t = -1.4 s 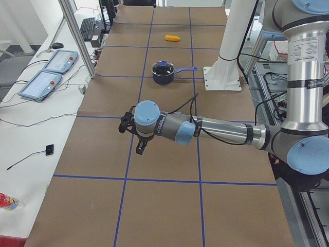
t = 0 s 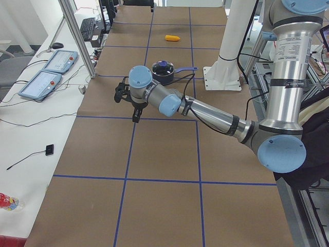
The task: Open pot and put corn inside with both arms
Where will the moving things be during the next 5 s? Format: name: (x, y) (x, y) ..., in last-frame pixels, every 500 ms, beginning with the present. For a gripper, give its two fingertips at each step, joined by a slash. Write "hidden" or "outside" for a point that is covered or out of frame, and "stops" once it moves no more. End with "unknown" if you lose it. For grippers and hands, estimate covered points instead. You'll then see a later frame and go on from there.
robot's left gripper: (137, 119)/(142, 104) (143, 92)/(146, 79) (149, 76)/(151, 65) (150, 69)/(152, 58) (153, 62)/(155, 51) (155, 58)/(156, 48) (156, 62)/(157, 53) (156, 64)/(157, 56) stops
robot's right gripper: (153, 13)/(152, 10) (153, 16)/(152, 13) (150, 17)/(150, 14) (149, 20)/(150, 17) (154, 23)/(154, 20) (162, 29)/(163, 26) (164, 32)/(166, 29) (168, 33)/(169, 29) (171, 36)/(172, 32) (171, 40)/(172, 35) (170, 41)/(171, 37)

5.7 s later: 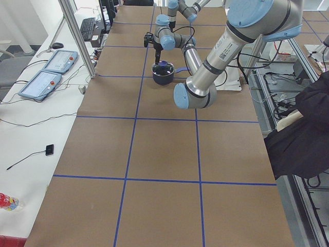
glass lid with blue knob: (163, 67) (163, 67) (163, 67) (163, 67) (163, 66) (163, 66) (160, 75) (157, 95) (155, 115) (158, 129) (160, 139)
yellow corn cob: hidden hidden hidden hidden hidden (163, 33) (158, 32) (161, 40) (163, 48) (167, 56) (168, 61)
robot's left gripper: (156, 64)/(157, 56) (157, 65)/(157, 57) (160, 68)/(161, 60) (162, 69)/(163, 61) (162, 68)/(163, 62) (162, 66)/(163, 59) (159, 75)/(161, 69) (153, 94)/(157, 88) (152, 115)/(157, 108) (156, 130)/(161, 122) (158, 140)/(163, 132)
robot's right gripper: (170, 42)/(170, 39) (170, 41)/(170, 39) (167, 37)/(167, 36) (166, 37)/(166, 35) (165, 36)/(166, 35) (160, 36)/(161, 34) (155, 35)/(156, 33) (155, 42)/(157, 40) (159, 51)/(161, 49) (162, 59)/(164, 56) (164, 65)/(166, 63)

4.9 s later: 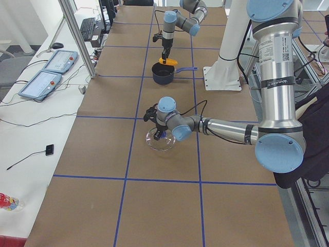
yellow corn cob: (168, 61) (166, 62) (163, 62) (161, 64) (162, 67) (162, 71) stops
robot's left gripper: (158, 139)/(163, 131) (158, 141)/(163, 133) (158, 142)/(163, 134) (158, 142)/(164, 134) (159, 142)/(164, 134) (158, 142)/(163, 134) (159, 142)/(164, 134) (158, 143)/(163, 135) (158, 143)/(163, 134) (152, 141)/(157, 132) (133, 141)/(140, 130)
robot's right gripper: (164, 64)/(166, 62) (165, 67)/(166, 65) (161, 66)/(162, 64) (157, 66)/(159, 63) (157, 68)/(158, 65) (159, 70)/(161, 67) (159, 71)/(162, 66) (158, 70)/(162, 64) (156, 68)/(160, 63) (147, 59)/(150, 54) (138, 40)/(141, 35)

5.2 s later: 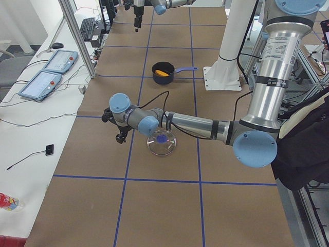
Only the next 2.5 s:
robot's left gripper: (125, 141)/(133, 129) (115, 156)/(124, 141) (111, 178)/(122, 161) (110, 184)/(120, 166) (108, 184)/(119, 166) (107, 182)/(118, 164)
robot's right gripper: (137, 33)/(140, 29) (139, 23)/(141, 19) (142, 13)/(143, 9) (148, 9)/(149, 5) (149, 6)/(151, 3) (149, 3)/(150, 1)

